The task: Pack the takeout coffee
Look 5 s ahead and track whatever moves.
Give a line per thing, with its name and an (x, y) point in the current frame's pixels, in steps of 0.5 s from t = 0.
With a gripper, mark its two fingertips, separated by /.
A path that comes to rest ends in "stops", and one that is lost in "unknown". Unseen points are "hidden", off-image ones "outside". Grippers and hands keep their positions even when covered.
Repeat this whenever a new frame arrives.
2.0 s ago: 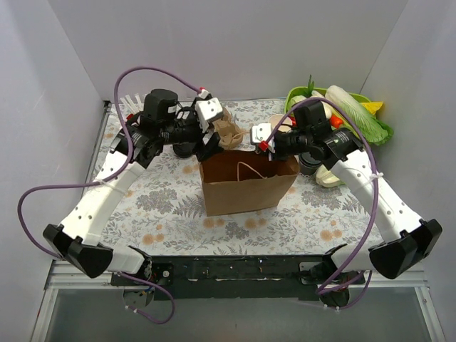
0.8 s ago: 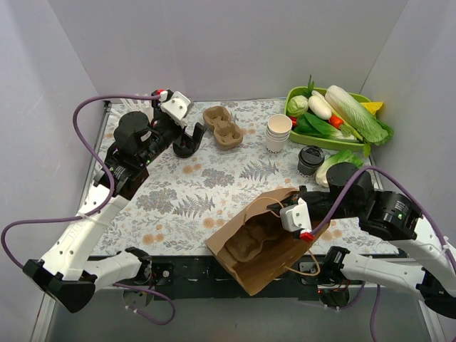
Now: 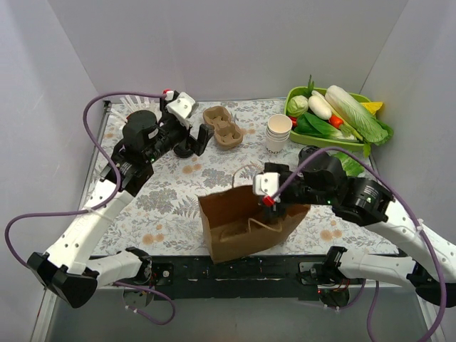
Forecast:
brown paper bag: (251, 223) (249, 215) (248, 214) (247, 212) (239, 194) (233, 180) (233, 188) (232, 196) (229, 192) (218, 184) (208, 190)
brown pulp cup carrier: (244, 232) (244, 228) (244, 228) hidden hidden hidden hidden hidden hidden (209, 187) hidden
robot's left gripper: (190, 111)/(214, 131) (219, 136)/(230, 158) (219, 153)/(224, 173) (233, 175)/(236, 186) (232, 157)/(232, 158) (226, 143)/(227, 144) (215, 135)/(228, 159) (205, 137)/(220, 162) (217, 160)/(218, 161) (198, 155)/(199, 157) (197, 178)/(198, 180)
robot's right gripper: (256, 204)/(256, 176) (272, 182)/(280, 154) (291, 221)/(287, 194) (271, 222)/(267, 209) (254, 195)/(254, 195) (247, 176)/(247, 176) (252, 199)/(248, 167) (259, 180)/(262, 146) (270, 143)/(284, 116) (277, 139)/(294, 118) (277, 150)/(294, 130)

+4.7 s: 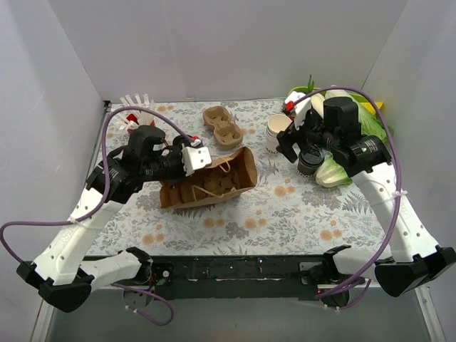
brown paper bag: (210, 180) (207, 198) (210, 205) (217, 191) (214, 172) (212, 152) (212, 152) (212, 152) (212, 152) (206, 126) (205, 119)
brown pulp cup carrier: (209, 187) hidden hidden (222, 192) hidden hidden hidden hidden hidden hidden hidden
robot's left gripper: (196, 170)/(196, 171) (197, 193)/(198, 194) (196, 201)/(197, 202) (211, 155)/(223, 171) (201, 121)/(218, 132) (191, 109)/(211, 127) (186, 107)/(204, 120) (190, 101)/(208, 115) (199, 115)/(205, 120) (203, 101)/(203, 101) (200, 88)/(201, 88)
robot's right gripper: (277, 147)/(293, 127) (276, 158)/(291, 139) (273, 163)/(286, 145) (272, 149)/(282, 124) (277, 177)/(277, 146) (247, 170)/(244, 142) (228, 162)/(226, 137) (226, 152)/(225, 124) (224, 151)/(224, 147) (221, 133)/(221, 133) (223, 119)/(223, 119)

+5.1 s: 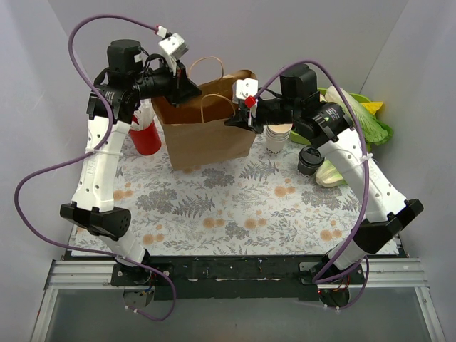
brown paper bag: (206, 120) (204, 148) (202, 175) (202, 186) stops
black lidded coffee cup: (310, 160) (310, 160) (310, 160) (310, 160) (310, 160) (310, 160) (307, 163) (299, 168) (293, 172) stops
robot's left gripper: (201, 90)/(202, 91) (195, 113)/(211, 127) (192, 110)/(208, 127) (170, 107)/(193, 126) (166, 110)/(190, 127) (164, 110)/(189, 127) (163, 111)/(188, 127) (163, 112)/(187, 128) (166, 113)/(190, 128) (166, 113)/(190, 128) (165, 116)/(188, 132)
robot's right gripper: (224, 122)/(224, 122) (227, 166)/(228, 142) (227, 163)/(227, 136) (271, 127)/(286, 107) (309, 144)/(330, 137) (318, 153)/(328, 150) (315, 154)/(318, 152) (305, 156)/(306, 155) (297, 160)/(298, 154) (289, 157)/(306, 145) (288, 163)/(309, 155)

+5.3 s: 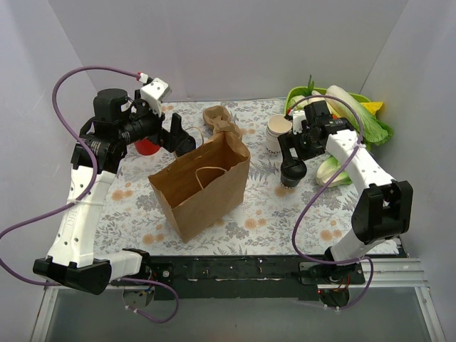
brown paper bag: (202, 186) (202, 186) (202, 186) (202, 186) (202, 186) (202, 186) (202, 186) (203, 186) (206, 183) (210, 172) (211, 168)
black lidded coffee cup: (292, 173) (292, 173) (292, 173) (292, 174) (293, 174) (293, 175) (286, 155) (268, 129) (250, 130) (246, 150) (236, 158)
robot's left gripper: (165, 118)/(188, 134) (165, 118)/(188, 134) (163, 117)/(187, 133) (162, 118)/(186, 134) (162, 118)/(186, 135) (161, 120)/(185, 136) (158, 130)/(182, 145) (182, 150)/(190, 157) (206, 150)/(206, 151) (213, 141)/(213, 142) (215, 140)/(215, 141)
robot's right gripper: (285, 165)/(305, 158) (284, 167)/(304, 160) (284, 170)/(304, 163) (285, 170)/(304, 163) (285, 171)/(303, 163) (285, 172)/(303, 162) (285, 157)/(301, 145) (280, 117)/(294, 95) (255, 147)/(255, 117) (259, 165)/(259, 133) (246, 172)/(241, 142)

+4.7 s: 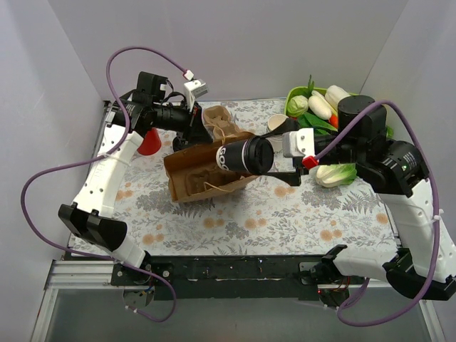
brown paper bag: (211, 168) (211, 168) (212, 168) (213, 168) (217, 173) (217, 183) (219, 186) (221, 190) (222, 189) (223, 186) (223, 183)
black lidded coffee cup: (244, 156) (232, 158) (225, 159) (232, 156) (226, 163) (242, 171) (242, 173) (242, 176) (242, 175) hidden hidden
brown pulp cup carrier: (212, 180) (212, 179) (212, 179) (212, 180) (213, 181) (214, 185) (215, 187) (216, 189) (216, 190) stops
robot's left gripper: (213, 141)/(214, 141) (215, 140)/(216, 140) (216, 140)/(216, 140) (216, 142)/(216, 143) (217, 141)/(219, 144) (194, 117)/(206, 126) (181, 162)/(197, 162) (189, 173)/(203, 172) (200, 176)/(209, 173) (197, 176)/(207, 173) (195, 173)/(205, 170)
robot's right gripper: (260, 170)/(259, 137) (239, 168)/(233, 140) (237, 172)/(230, 144) (247, 169)/(241, 139) (234, 174)/(227, 148) (247, 187)/(238, 163) (250, 189)/(241, 166) (255, 190)/(246, 167) (249, 185)/(238, 160) (248, 185)/(234, 163) (244, 180)/(229, 161)

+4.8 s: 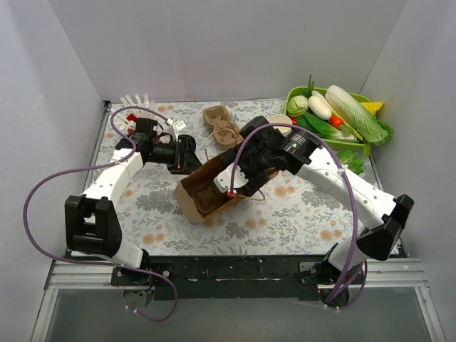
brown paper bag: (224, 184) (223, 182) (222, 180) (225, 179) (230, 178) (235, 183) (237, 181) (244, 178) (251, 177) (252, 177) (257, 183)
robot's left gripper: (196, 173)/(206, 170) (194, 171)/(203, 168) (192, 169)/(201, 166) (191, 166)/(200, 163) (191, 161)/(200, 157) (191, 164)/(201, 159) (189, 159)/(199, 157) (186, 146)/(196, 148) (201, 137)/(210, 149) (215, 147)/(221, 157) (218, 157)/(219, 162)
robot's right gripper: (246, 179)/(232, 158) (243, 182)/(228, 164) (241, 180)/(227, 163) (240, 179)/(226, 162) (252, 182)/(238, 166) (254, 194)/(240, 177) (251, 200)/(239, 182) (257, 197)/(246, 179) (263, 199)/(253, 179) (262, 198)/(254, 178) (271, 204)/(264, 183)

